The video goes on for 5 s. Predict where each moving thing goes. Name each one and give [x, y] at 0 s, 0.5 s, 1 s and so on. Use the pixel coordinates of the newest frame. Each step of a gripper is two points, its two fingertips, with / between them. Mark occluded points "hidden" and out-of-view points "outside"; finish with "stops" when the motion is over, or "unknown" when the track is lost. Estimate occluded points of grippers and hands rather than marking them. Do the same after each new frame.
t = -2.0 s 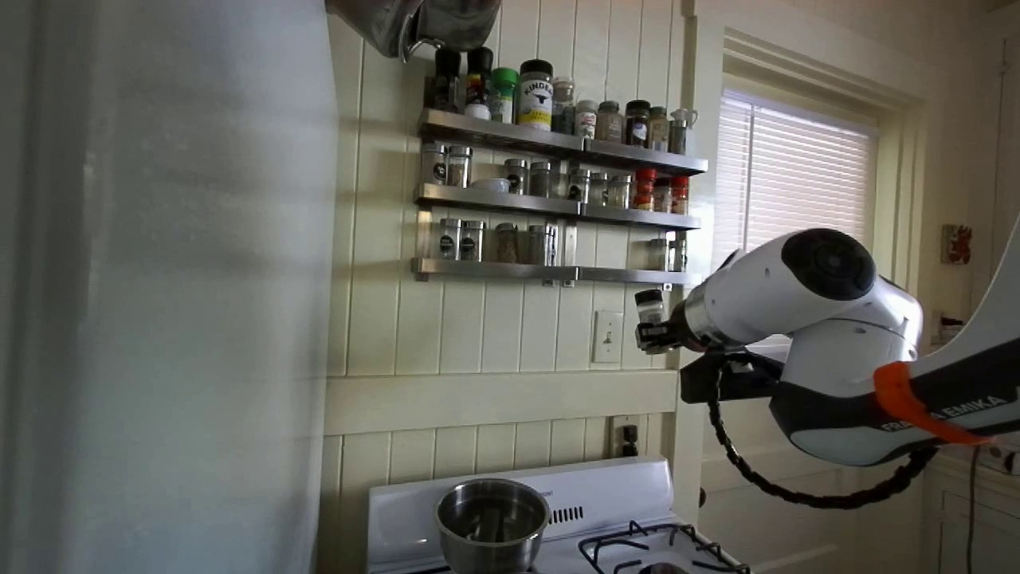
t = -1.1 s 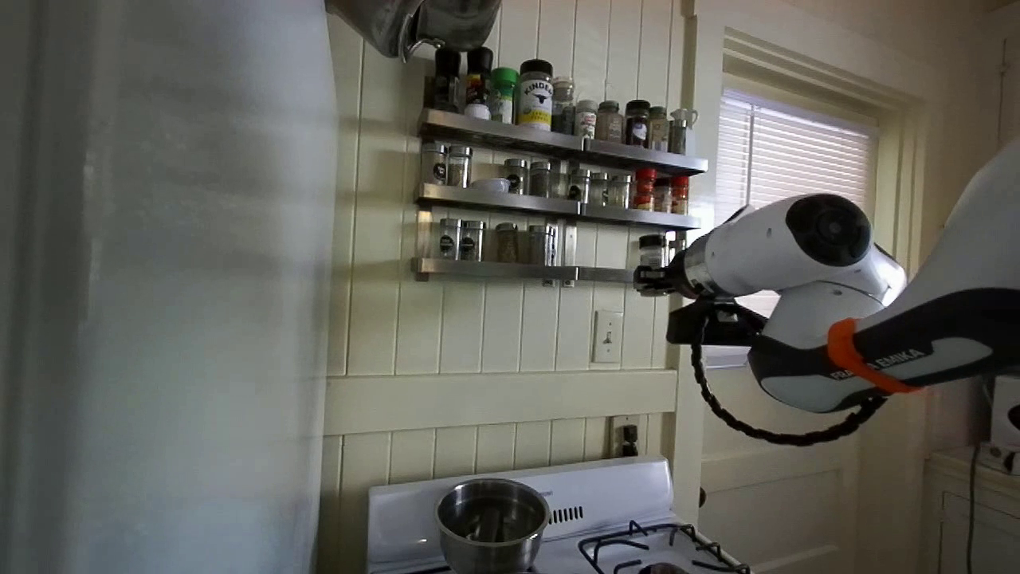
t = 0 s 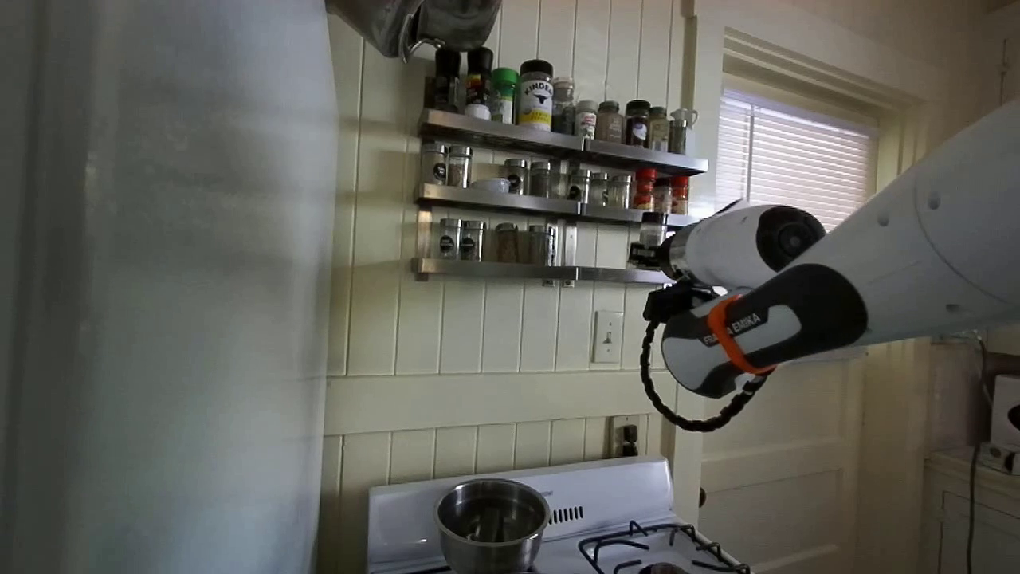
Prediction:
glass spice jar with black lid: [652, 238] [638, 229] [615, 222] [621, 223] [634, 226] [654, 231] [661, 234] [659, 234] [657, 231] [655, 227] [637, 228]
gripper: [658, 267]/[633, 264] [641, 254]/[618, 247] [614, 252]/[594, 239] [618, 253]/[599, 239] [624, 256]/[606, 241] [659, 261]/[639, 250] [660, 263]/[638, 254] [659, 264]/[637, 256] [659, 264]/[637, 256] [657, 256]/[635, 248] [635, 253]/[614, 245]

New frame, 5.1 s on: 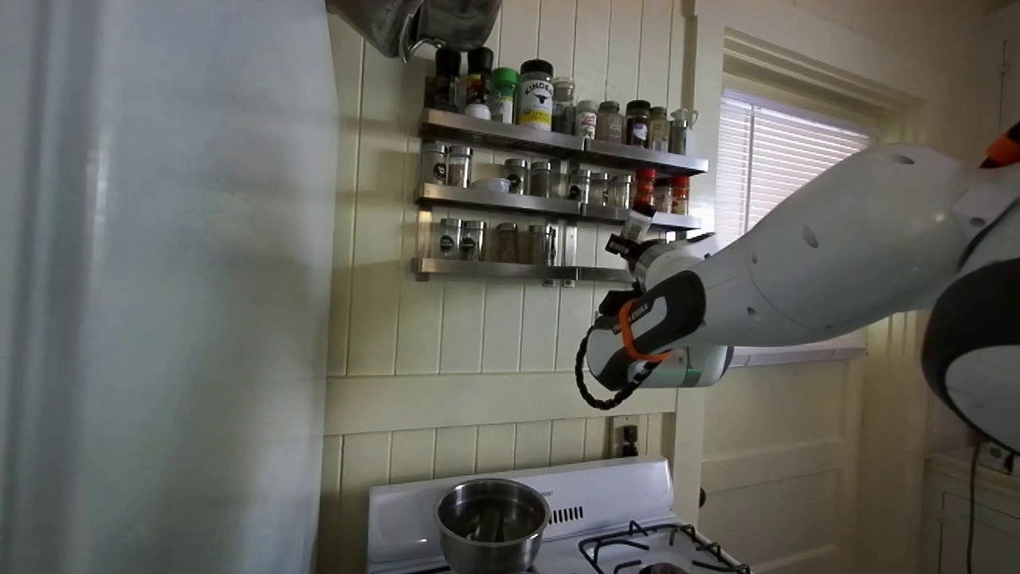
glass spice jar with black lid: [634, 228] [627, 232] [619, 237] [618, 238] [617, 239] [614, 240] [612, 234] [620, 230] [633, 238] stops
gripper: [633, 254]/[612, 246] [626, 258]/[605, 250] [619, 263]/[598, 256] [619, 264]/[598, 257] [618, 266]/[597, 259] [615, 265]/[594, 260] [610, 264]/[588, 259] [615, 251]/[593, 245] [631, 267]/[609, 262] [645, 273]/[623, 267] [637, 274]/[615, 267]

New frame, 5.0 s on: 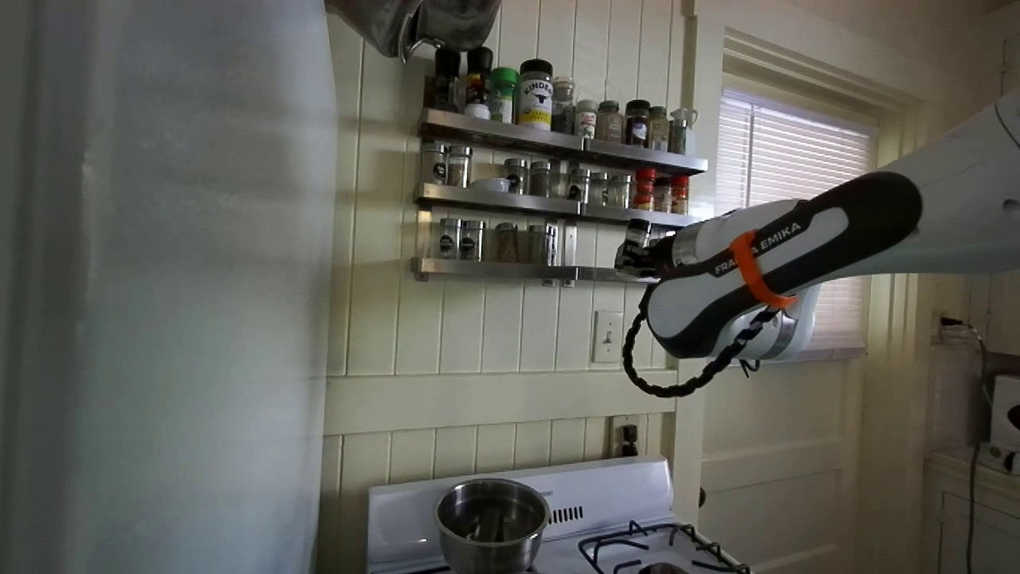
glass spice jar with black lid: [634, 244] [613, 239] [603, 237] [597, 236] [607, 234] [611, 222] [619, 237] [616, 238] [615, 234] [618, 237] [627, 240]
gripper: [637, 274]/[615, 267] [614, 267]/[595, 256] [596, 261]/[579, 247] [597, 257]/[583, 240] [603, 256]/[590, 237] [602, 245]/[593, 224] [612, 262]/[605, 240] [606, 264]/[600, 242] [606, 259]/[600, 236] [606, 259]/[601, 237] [623, 266]/[617, 245]

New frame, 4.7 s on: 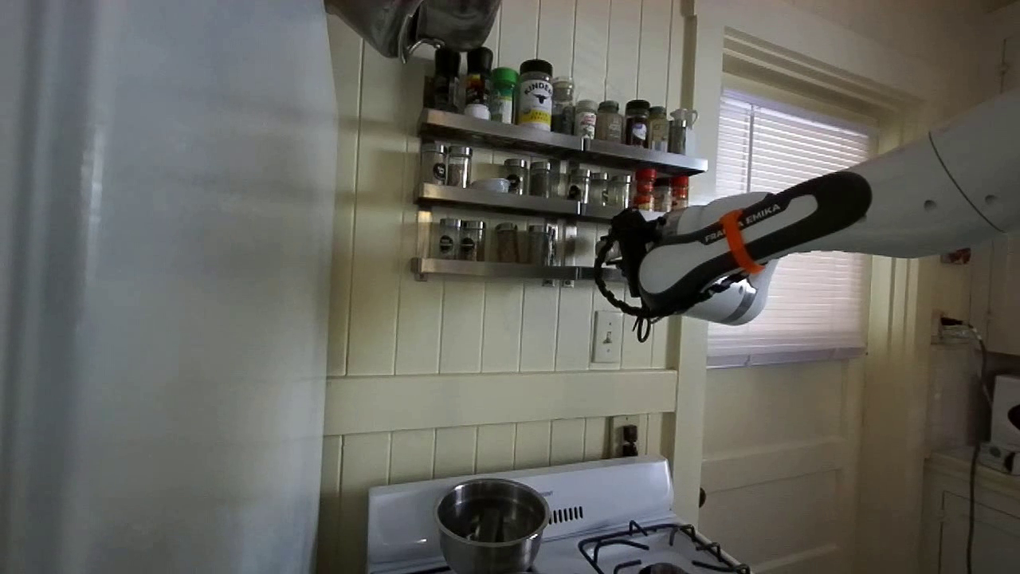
glass spice jar with black lid: [620, 239] [630, 241] [641, 242] [648, 246] [653, 249] hidden hidden hidden hidden hidden hidden
gripper: [608, 262]/[603, 240] [632, 266]/[624, 246] [637, 266]/[626, 247] [645, 266]/[632, 250] [651, 266]/[635, 253] [640, 265]/[623, 254] [629, 259]/[609, 250] [625, 257]/[605, 250] [635, 260]/[614, 253] stops

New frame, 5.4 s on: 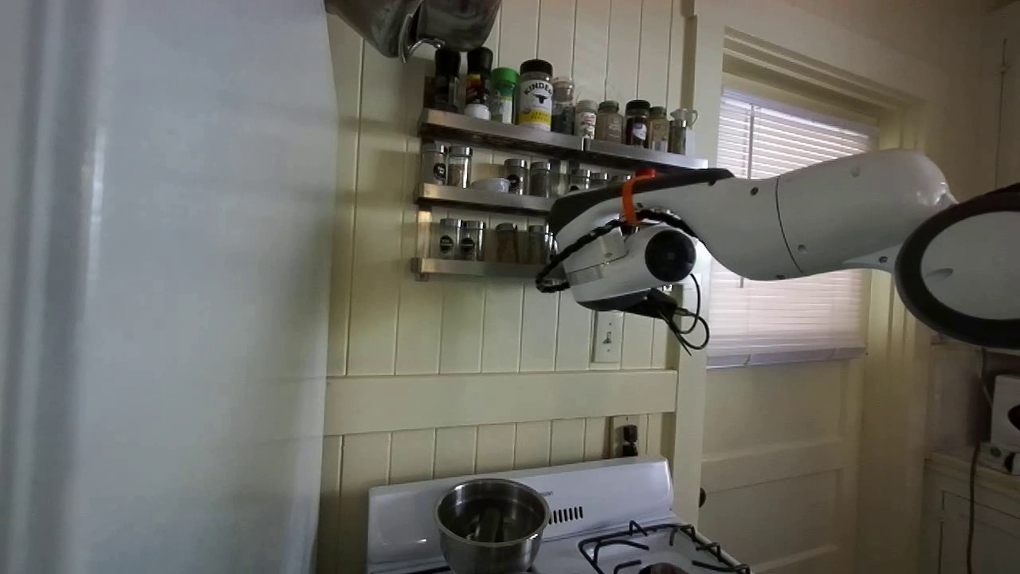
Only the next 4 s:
gripper: [634, 258]/[614, 254] [640, 259]/[604, 253] [645, 254]/[604, 247] [655, 249]/[613, 242] [681, 243]/[637, 236] [694, 232]/[648, 225] [701, 250]/[651, 242] [710, 322]/[655, 303] [820, 393]/[755, 361]

